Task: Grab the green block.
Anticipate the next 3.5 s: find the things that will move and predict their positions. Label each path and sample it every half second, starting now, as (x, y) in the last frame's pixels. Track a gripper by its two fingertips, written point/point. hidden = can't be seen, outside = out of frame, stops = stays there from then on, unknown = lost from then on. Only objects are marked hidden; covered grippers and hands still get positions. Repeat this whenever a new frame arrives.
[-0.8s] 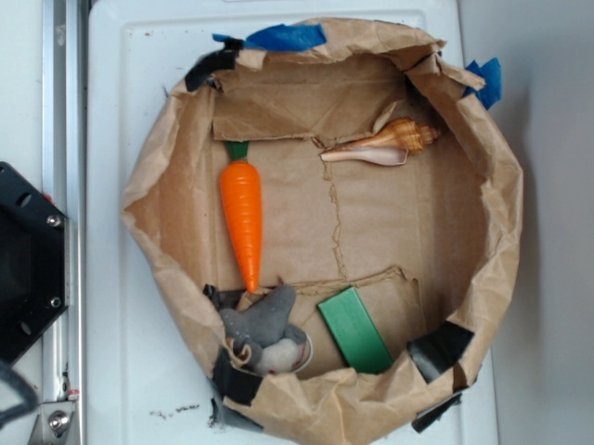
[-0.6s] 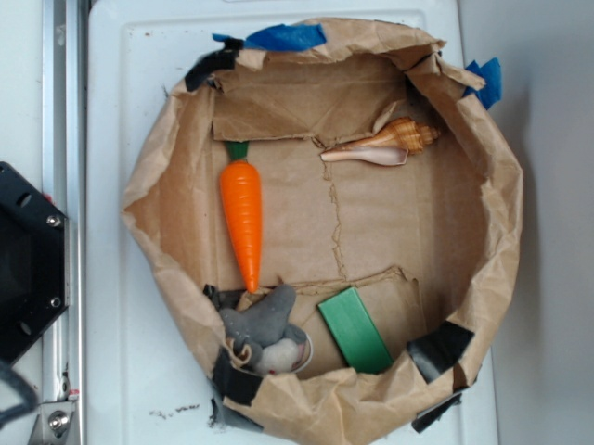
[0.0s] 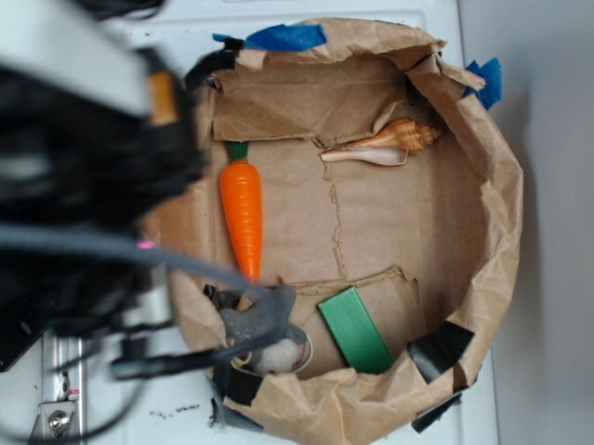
green block: (355, 332) (355, 332) (355, 332) (355, 332) (358, 338) (358, 338) (372, 334) (382, 316)
robot's right gripper: (144, 157)/(146, 307) (384, 175)/(368, 291) (375, 211)/(331, 298) (380, 232)/(334, 312) (381, 275)/(334, 350) (374, 309)/(321, 377) (396, 322)/(352, 377) (378, 315)/(340, 367)

